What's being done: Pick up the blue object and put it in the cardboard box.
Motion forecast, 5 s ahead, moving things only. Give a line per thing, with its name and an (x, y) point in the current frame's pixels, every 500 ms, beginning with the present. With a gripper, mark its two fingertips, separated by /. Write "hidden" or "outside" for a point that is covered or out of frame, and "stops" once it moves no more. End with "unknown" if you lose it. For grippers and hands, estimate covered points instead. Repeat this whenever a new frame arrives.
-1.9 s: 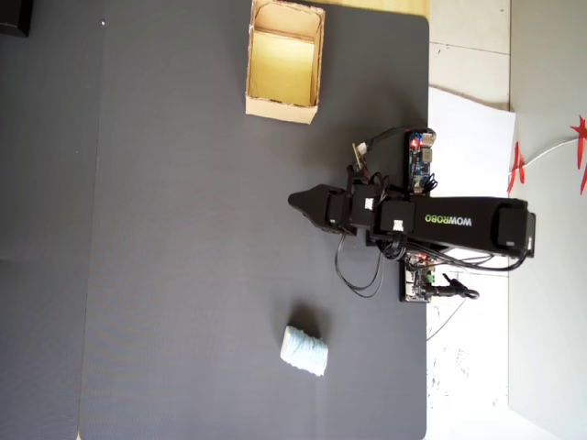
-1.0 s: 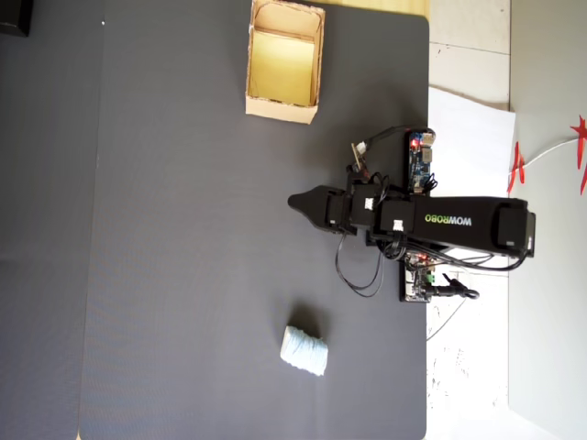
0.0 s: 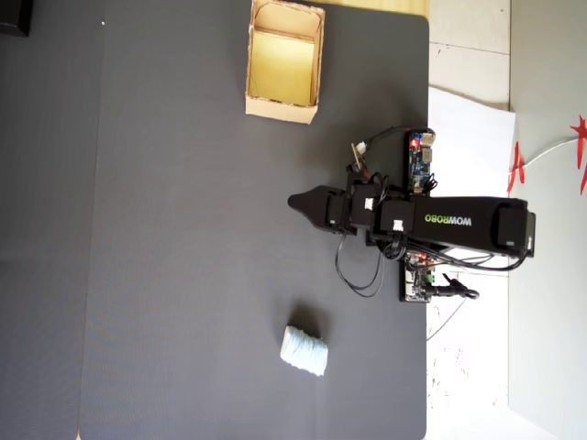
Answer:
black robot gripper: (289, 201)/(294, 203) (289, 201)/(294, 203) (289, 201)/(294, 203) (289, 201)/(294, 203) (289, 201)/(294, 203) (288, 225)/(294, 226) (293, 264)/(299, 262) (308, 319)/(313, 311) (298, 353)/(310, 333) (296, 368)/(315, 334) (293, 374)/(311, 339)

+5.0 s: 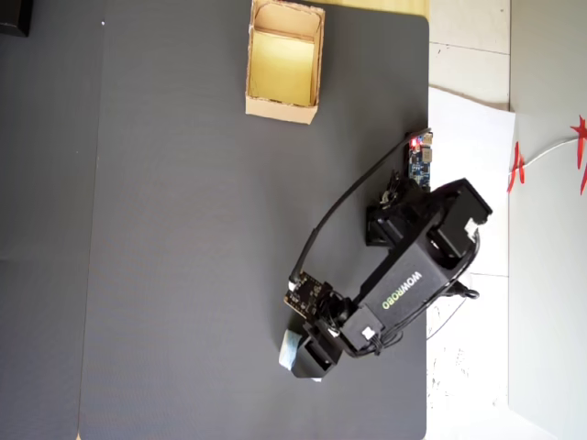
light blue spool of twine: (302, 356) (300, 355) (293, 348) (281, 320) (278, 269) (277, 204) (267, 117) (272, 85) (281, 70) (282, 71) (280, 77)
black robot gripper: (293, 374)/(311, 339) (292, 373)/(305, 345) (285, 363)/(299, 339) (270, 330)/(287, 315) (265, 272)/(283, 268) (265, 197)/(282, 205) (259, 101)/(271, 126) (266, 66)/(275, 97) (276, 48)/(282, 82) (280, 35)/(285, 78) (257, 87)/(268, 123)

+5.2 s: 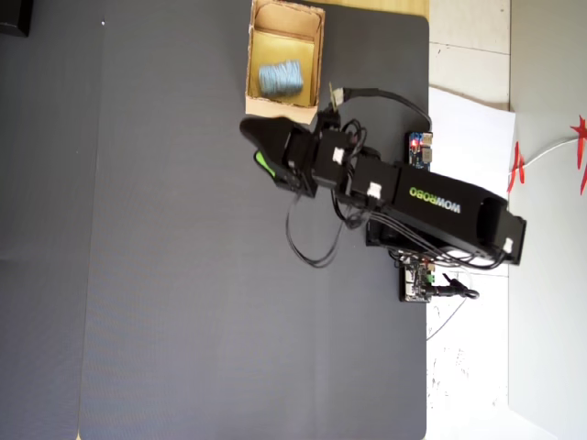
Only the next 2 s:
black robot gripper: (241, 124)/(256, 153) (257, 179)/(267, 191) (276, 209)/(282, 211) (287, 207)/(292, 209) (288, 207)/(293, 209)

